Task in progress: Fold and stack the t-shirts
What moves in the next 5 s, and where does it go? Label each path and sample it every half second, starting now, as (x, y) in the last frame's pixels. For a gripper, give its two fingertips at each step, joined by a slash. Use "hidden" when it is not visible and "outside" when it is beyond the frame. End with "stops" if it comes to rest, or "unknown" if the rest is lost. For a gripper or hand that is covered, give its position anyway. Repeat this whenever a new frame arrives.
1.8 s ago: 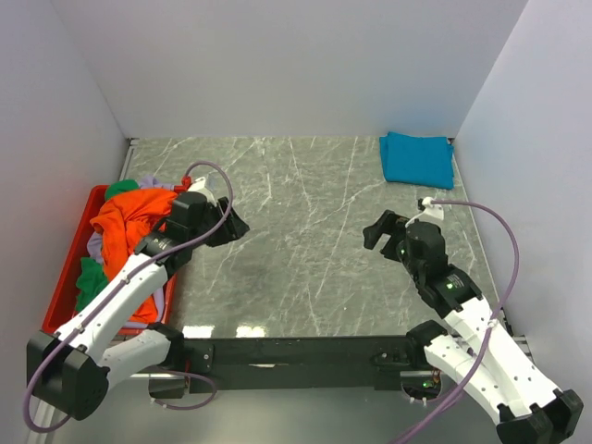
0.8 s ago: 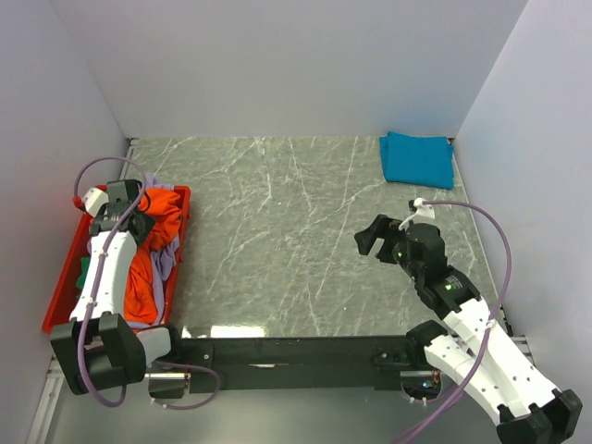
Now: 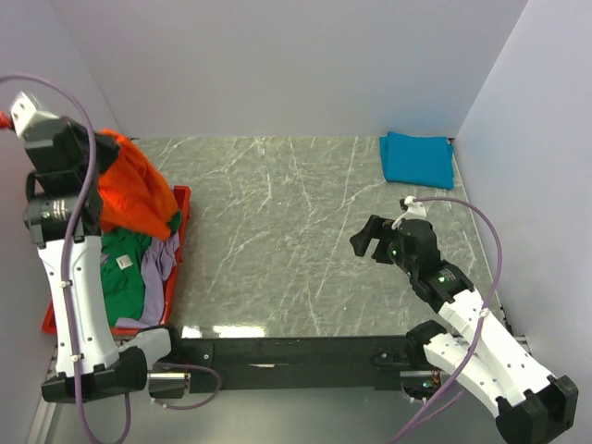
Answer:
orange t-shirt: (128, 188) (181, 199) (242, 222) (292, 241) (292, 241) (292, 241) (293, 240) (293, 232) (302, 225) (311, 220) (301, 222)
robot's left gripper: (110, 137)/(110, 137) (203, 105)/(203, 105) (264, 194)/(279, 188) (239, 249)/(249, 243) (251, 284)/(266, 277) (241, 304)/(262, 293) (248, 290)/(253, 287) (231, 257)/(231, 257) (194, 214)/(194, 214) (181, 194)/(181, 194) (202, 208)/(202, 208)
robot's right gripper: (352, 238)/(378, 242) (351, 232)/(377, 236) (349, 238)/(373, 242) (340, 265)/(359, 271) (336, 263)/(352, 269) (335, 264)/(349, 270) (339, 267)/(346, 270) (349, 246)/(349, 246) (385, 217)/(385, 217) (421, 172)/(421, 172) (378, 204)/(391, 213)

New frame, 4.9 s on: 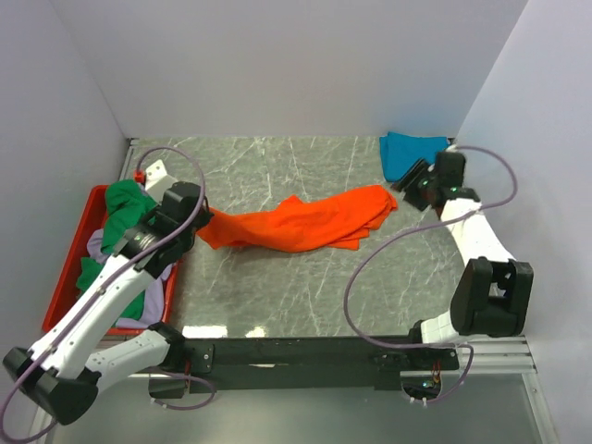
orange t-shirt: (302, 222) (301, 222) (300, 222) (296, 221) (290, 218) (282, 211) (284, 209) (282, 159) (266, 98) (289, 196) (290, 210)
robot's left gripper: (200, 205)/(200, 205) (200, 202)/(200, 202) (199, 203)/(199, 203) (198, 203)/(198, 203) (193, 196)/(193, 196) (152, 162)/(152, 162) (136, 118)/(136, 118) (149, 20)/(149, 20) (156, 65)/(156, 65) (208, 226)/(208, 226) (208, 260)/(208, 260)
robot's right gripper: (392, 186)/(404, 197) (363, 248)/(371, 253) (352, 248)/(360, 252) (353, 246)/(353, 246) (376, 209)/(376, 209) (428, 188)/(428, 188) (444, 152)/(444, 152) (416, 69)/(416, 69) (416, 100)/(416, 100) (386, 237)/(386, 237) (401, 256)/(401, 256)

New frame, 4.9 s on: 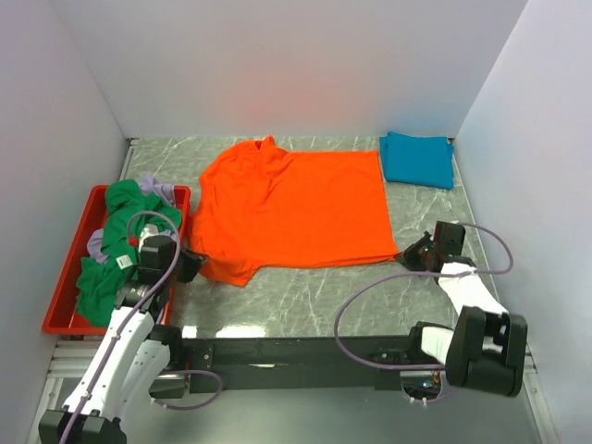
orange t-shirt: (289, 209) (296, 215) (296, 216) (296, 216) (296, 207) (296, 199) stops
robot's left gripper: (206, 257)/(206, 257) (217, 274)/(217, 274) (224, 284)/(224, 284) (226, 270)/(226, 270) (215, 237)/(215, 237) (212, 218)/(212, 218) (214, 210)/(214, 210) (204, 214)/(212, 203) (204, 225)/(213, 213) (209, 251)/(217, 241) (206, 259)/(216, 247)
robot's right gripper: (397, 257)/(397, 257) (414, 261)/(414, 261) (412, 260)/(412, 260) (410, 256)/(410, 256) (407, 237)/(407, 237) (408, 221)/(408, 221) (401, 210)/(401, 210) (396, 205)/(405, 214) (395, 230)/(402, 238) (391, 234)/(397, 241) (391, 230)/(397, 238)

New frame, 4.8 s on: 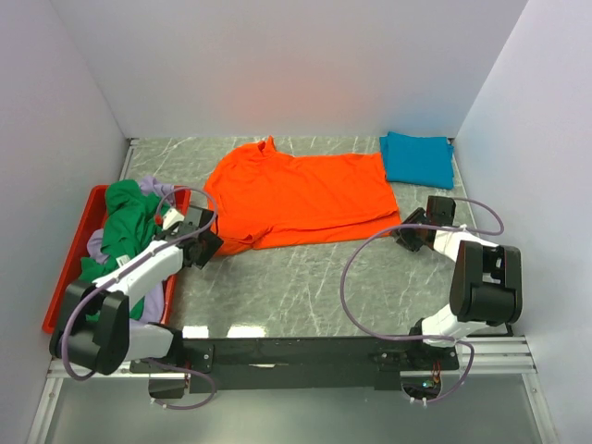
orange t-shirt: (296, 197) (296, 197) (296, 197) (299, 206) (301, 221) stops
robot's left gripper: (207, 257)/(217, 245) (208, 259)/(217, 248) (213, 251)/(213, 251) (205, 252)/(205, 252) (203, 274)/(203, 274) (200, 265)/(211, 254) (206, 265)/(215, 257) (206, 264)/(215, 256) (207, 261)/(213, 256) (211, 255)/(211, 255) (211, 251)/(211, 251)
robot's right gripper: (392, 232)/(398, 240) (392, 226)/(396, 232) (394, 231)/(394, 231) (403, 243)/(403, 243) (405, 270)/(405, 270) (401, 258)/(412, 273) (322, 236)/(337, 238) (254, 253)/(269, 247) (239, 263)/(253, 255) (240, 267)/(251, 261) (245, 271)/(252, 267)

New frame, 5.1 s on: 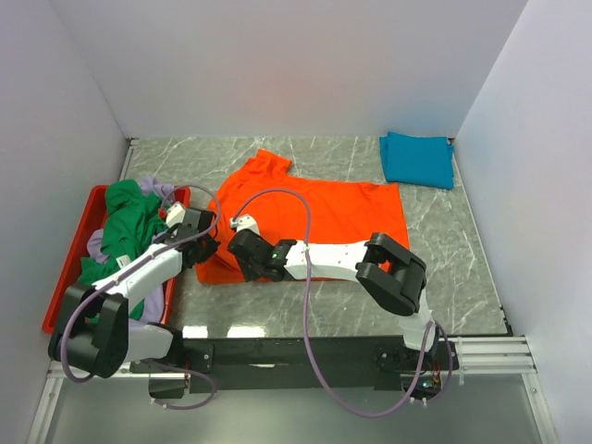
robot's left gripper: (211, 248)/(211, 248) (212, 244)/(212, 244) (217, 228)/(217, 228) (223, 220)/(223, 220) (222, 219)/(222, 219) (217, 215)/(229, 206) (234, 223)/(236, 221) (235, 257)/(235, 257) (230, 267)/(230, 267) stops
robot's right gripper: (246, 271)/(254, 267) (250, 272)/(255, 270) (260, 260)/(260, 260) (270, 243)/(270, 243) (264, 227)/(264, 227) (269, 225)/(280, 221) (332, 230)/(343, 230) (344, 254)/(355, 255) (345, 256)/(354, 257) (355, 251)/(365, 253) (398, 240)/(408, 246)

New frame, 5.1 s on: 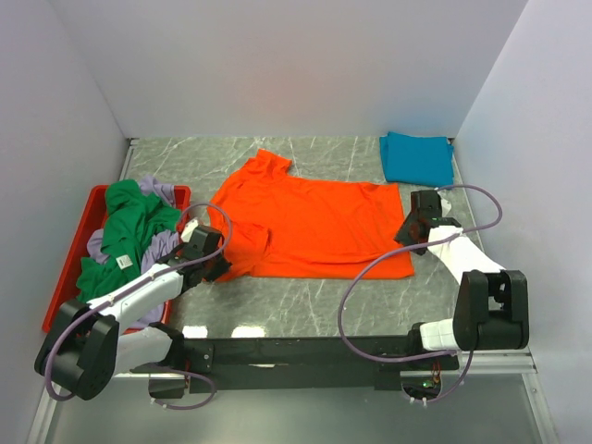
orange t-shirt: (302, 225) (302, 225) (303, 224) (304, 224) (304, 224) (304, 224) (304, 230) (302, 243) stops
robot's left gripper: (228, 267)/(228, 267) (230, 267)/(230, 267) (229, 268)/(229, 268) (229, 269)/(229, 269) (248, 234)/(248, 234) (259, 244)/(259, 244) (252, 252)/(252, 252) (239, 271)/(239, 271) (240, 185)/(247, 179) (251, 160)/(260, 158) (257, 170)/(266, 170)
robot's right gripper: (400, 242)/(410, 248) (401, 248)/(406, 251) (408, 241)/(408, 241) (402, 238)/(411, 245) (374, 227)/(386, 234) (375, 237)/(388, 248) (377, 243)/(391, 259) (378, 264)/(391, 281) (379, 209)/(394, 223) (372, 194)/(386, 203) (372, 194)/(386, 202)

